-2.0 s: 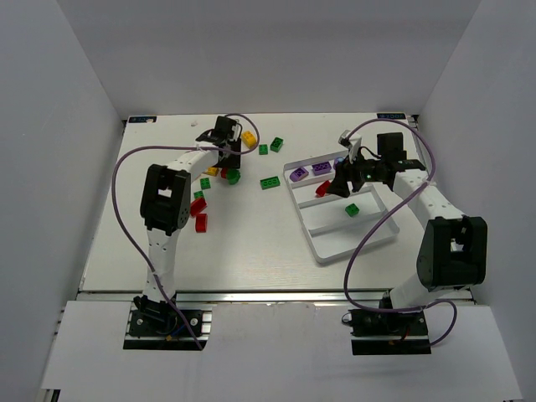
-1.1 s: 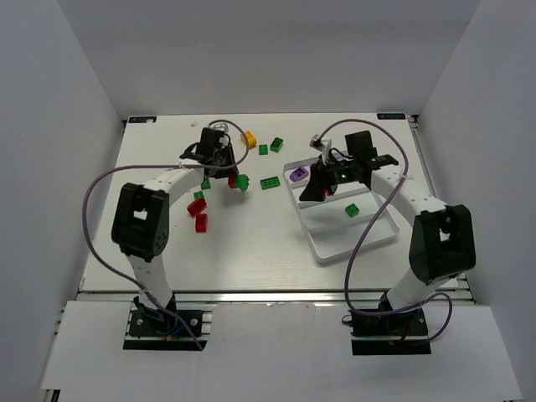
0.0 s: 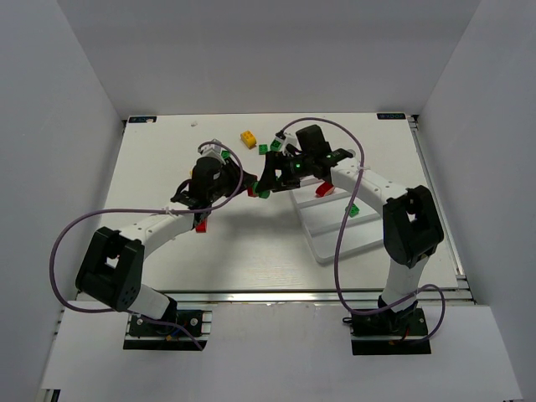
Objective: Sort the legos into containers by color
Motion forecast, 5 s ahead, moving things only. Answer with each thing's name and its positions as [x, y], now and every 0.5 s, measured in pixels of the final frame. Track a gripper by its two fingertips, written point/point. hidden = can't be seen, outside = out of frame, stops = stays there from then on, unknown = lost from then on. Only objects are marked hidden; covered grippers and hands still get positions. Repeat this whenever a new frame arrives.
small red brick: [252, 190] [256, 192] [255, 193] [263, 195] [298, 188] [310, 191] stops
green rectangular brick: [262, 192] [267, 194] [271, 194] [288, 190] [319, 183] [332, 182] [333, 185] [333, 188] [329, 189] stops
green square brick: [264, 188] [268, 191] hidden hidden [322, 178] [329, 178] [330, 181] [329, 183] [325, 185] stops
robot's left gripper: [251, 181]/[255, 178] [254, 183]/[259, 181] [254, 183]/[259, 181] [245, 189]/[250, 187] [278, 184]/[283, 183] [308, 179]/[312, 179] [304, 181]/[319, 180] [287, 167]/[290, 167] [198, 205]/[218, 200] [187, 223]/[203, 221] [195, 217]/[207, 215]
robot's right gripper: [256, 190]/[271, 190] [257, 191]/[268, 191] [258, 191]/[265, 191] [273, 185]/[277, 185] [309, 175]/[313, 173] [320, 180]/[324, 176] [325, 179]/[329, 176] [326, 183]/[330, 179] [324, 186]/[328, 183] stops

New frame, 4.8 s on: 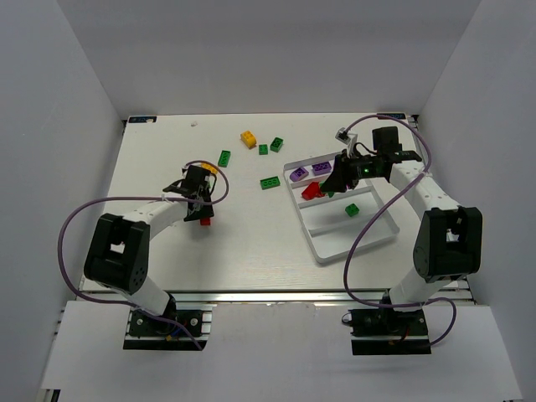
red rectangular brick: [204, 217] [206, 216] [207, 216] [207, 216] [211, 215] [241, 203] [281, 187] [305, 181] [310, 185] [314, 187] [315, 188]
robot's left gripper: [195, 217]/[207, 215] [191, 210]/[208, 206] [196, 216]/[212, 212] [200, 217]/[213, 214] [205, 218]/[214, 215] [252, 196]/[260, 195] [292, 181]/[300, 181] [302, 184]/[310, 184] [305, 189]/[312, 190] [309, 184]/[320, 185] [301, 181]/[317, 182]

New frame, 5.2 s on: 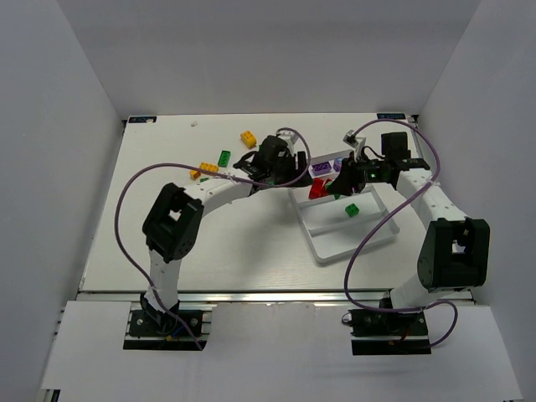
green rectangular brick: [334, 192] [321, 194] [312, 183] [307, 175] [306, 176] [304, 176] [305, 177] [305, 178] [306, 182] [313, 187] [326, 195]
green square brick: [331, 188] [317, 189] [306, 177] [299, 169] [298, 169] [296, 170] [296, 171] [296, 172] [290, 170] [285, 173] [293, 183]
robot's left gripper: [296, 181]/[312, 181] [282, 190]/[297, 188] [288, 180]/[298, 183] [288, 177]/[297, 182] [292, 174]/[299, 177] [296, 175]/[300, 177] [299, 177]/[301, 178] [299, 179]/[301, 179] [289, 176]/[292, 177] [286, 179]/[288, 180] [295, 193]/[299, 193]
robot's right gripper: [327, 190]/[331, 185] [313, 192]/[315, 190] [296, 174]/[295, 174] [297, 167]/[295, 167] [296, 169]/[293, 169] [293, 171]/[291, 171] [294, 171]/[291, 171] [294, 173]/[291, 172] [295, 177]/[292, 177] [303, 182]/[301, 181] [317, 182]/[321, 179]

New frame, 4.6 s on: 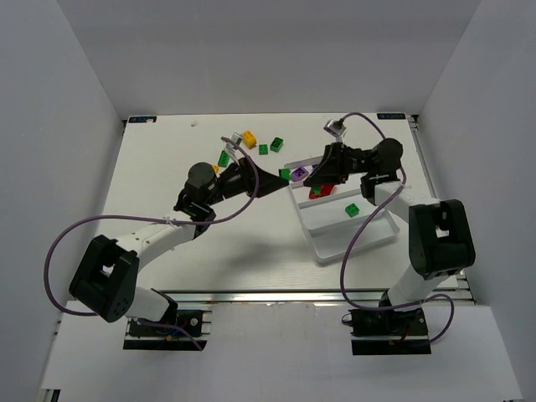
green rectangular brick: [316, 188] [331, 198] [339, 206] [334, 211] stops
green square brick: [285, 174] [297, 187] [306, 196] [310, 197] [314, 206] [317, 213] stops
robot's left gripper: [286, 181]/[288, 181] [297, 194]/[301, 194] [302, 200]/[307, 200] [303, 203]/[309, 204] [314, 211]/[321, 213] [307, 209]/[328, 216] [270, 190]/[295, 190] [209, 193]/[234, 185] [184, 196]/[211, 194] [177, 196]/[202, 200] [186, 200]/[206, 208]
robot's right gripper: [305, 182]/[303, 182] [319, 185]/[323, 183] [332, 202]/[339, 200] [330, 205]/[343, 200] [349, 180]/[368, 173] [344, 181]/[361, 173] [339, 184]/[353, 171] [314, 215]/[318, 192] [301, 225]/[301, 204] stops

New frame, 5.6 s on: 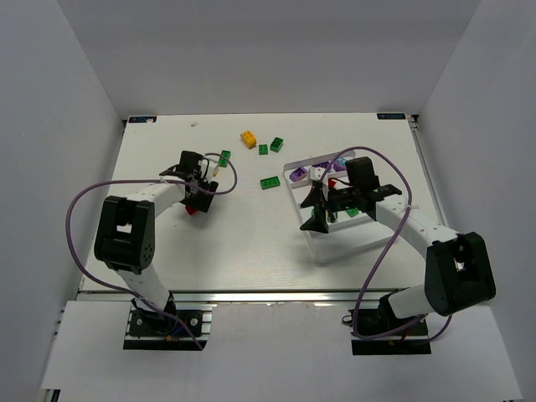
red rectangular brick: [194, 207] [196, 208] [203, 204] [224, 195] [249, 197] [257, 199] [261, 202] [265, 207] [267, 208] [267, 207] [280, 200]
robot's left gripper: [187, 202]/[204, 209] [192, 208]/[201, 212] [198, 206]/[208, 208] [224, 201]/[232, 202] [252, 206]/[259, 207] [258, 205]/[265, 206] [262, 208]/[269, 209] [267, 213]/[272, 215] [268, 213]/[273, 215] [268, 212]/[273, 214] [264, 210]/[275, 213]
robot's right gripper: [299, 227]/[300, 206] [299, 227]/[300, 206] [298, 221]/[300, 206] [283, 201]/[287, 194] [279, 202]/[281, 195] [274, 207]/[276, 198] [270, 207]/[276, 196] [269, 203]/[275, 194] [266, 202]/[272, 198] [265, 201]/[266, 201] [265, 200]/[266, 200]

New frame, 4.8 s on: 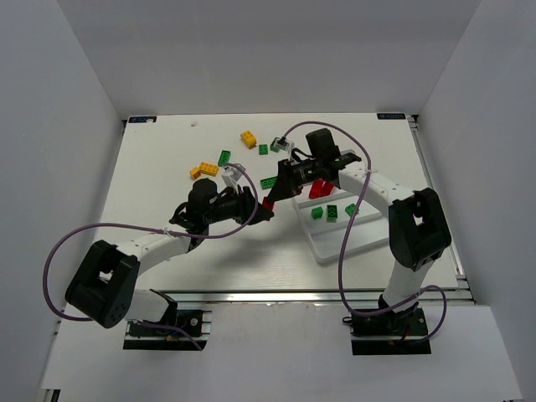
red rectangular brick: [267, 206] [294, 194] [321, 182] [344, 176] [355, 182] stops
green square brick: hidden hidden hidden hidden hidden [200, 198] [207, 200] [214, 202] hidden hidden [339, 202]
robot's left gripper: [268, 211]/[274, 214] [263, 209]/[275, 213] [249, 199]/[267, 203] [210, 195]/[234, 189] [193, 196]/[216, 190] [185, 198]/[205, 195] [193, 199]/[202, 197] [239, 197]/[247, 196] [306, 198]/[312, 200] [331, 197]/[339, 199] [335, 196]/[345, 199]
robot's right gripper: [265, 201]/[266, 200] [265, 200]/[266, 199] [305, 173]/[307, 172] [349, 169]/[352, 169] [346, 174]/[361, 169] [334, 171]/[348, 155] [330, 174]/[342, 159] [331, 169]/[333, 166] [333, 166]/[334, 165] [344, 164]/[345, 163] [350, 161]/[352, 160]

